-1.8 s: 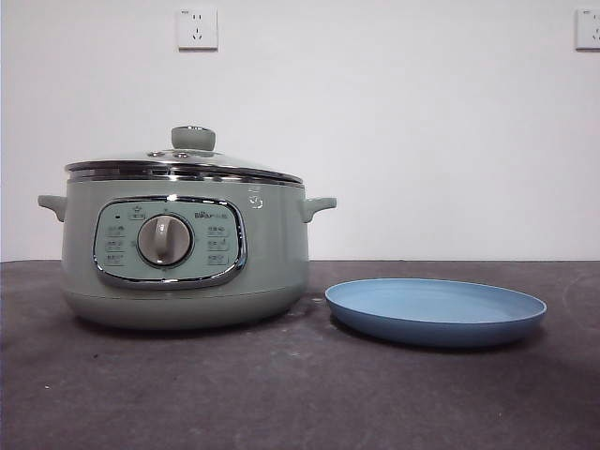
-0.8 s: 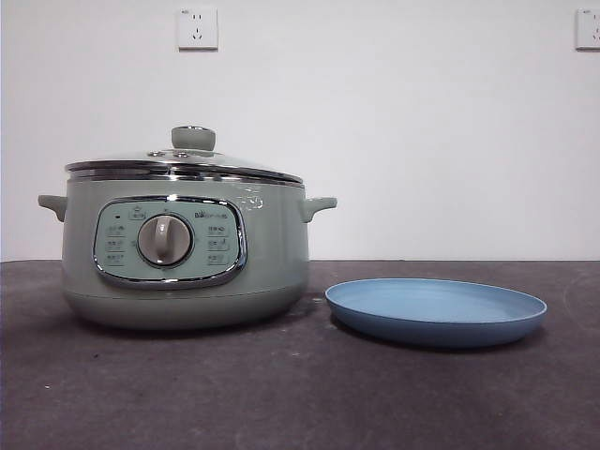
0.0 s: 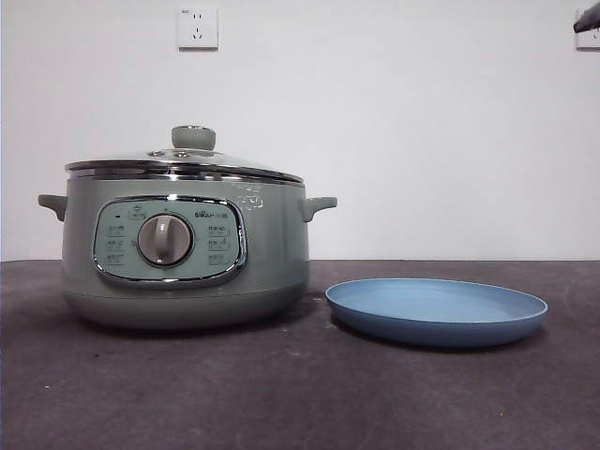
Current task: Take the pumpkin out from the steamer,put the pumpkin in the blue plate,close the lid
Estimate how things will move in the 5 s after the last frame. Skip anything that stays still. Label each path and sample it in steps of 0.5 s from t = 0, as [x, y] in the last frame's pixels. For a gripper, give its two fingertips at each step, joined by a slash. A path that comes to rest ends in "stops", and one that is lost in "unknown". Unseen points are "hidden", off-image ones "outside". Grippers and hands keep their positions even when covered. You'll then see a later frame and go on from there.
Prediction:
glass lid with knob: [185, 162] [185, 162] [185, 162] [185, 162] [185, 162] [185, 162] [186, 145] hidden hidden hidden hidden
left gripper: outside [78, 7]/[112, 1] [141, 83]/[188, 76] [178, 136]/[233, 128] [175, 147]/[225, 142] [179, 145]/[217, 145] [178, 123]/[217, 123] outside outside outside outside
right gripper: [568, 0]/[574, 29] [563, 0]/[570, 31] [551, 0]/[558, 30] [544, 0]/[550, 29] [544, 0]/[550, 30] [543, 0]/[550, 30] [509, 0]/[519, 34] [404, 0]/[421, 25] [302, 0]/[331, 21] [204, 40]/[257, 66] [158, 137]/[229, 157]

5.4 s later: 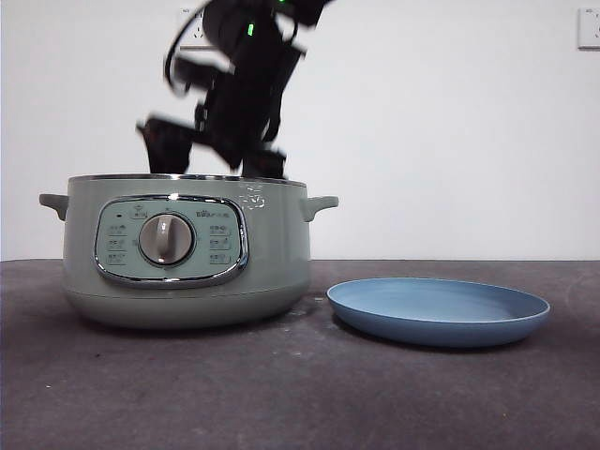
glass lid with knob: hidden hidden hidden hidden hidden hidden [155, 30] [187, 121] [192, 150] [188, 159] [186, 161]
orange pumpkin: hidden [203, 167] [331, 117] [411, 172] [427, 261] [457, 289] [470, 292] stops
left gripper: outside outside outside outside outside outside outside [188, 113]/[228, 117] [185, 127]/[224, 130] [182, 144]/[219, 145] [175, 148]/[215, 148]
right gripper: [166, 215]/[242, 221] [166, 190]/[236, 186] [291, 118]/[362, 106] [370, 182]/[440, 161] [384, 271]/[456, 251] [391, 253]/[468, 246] [412, 70]/[497, 87] outside outside outside outside

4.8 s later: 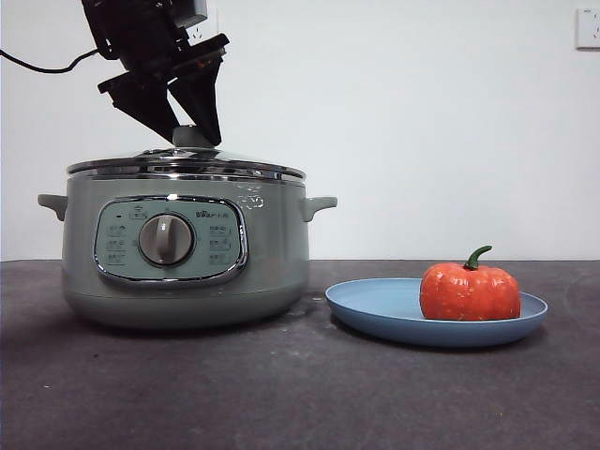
left gripper: [180, 144]/[217, 145] [167, 153]/[210, 151] [167, 131]/[214, 127] outside outside outside outside outside outside outside outside

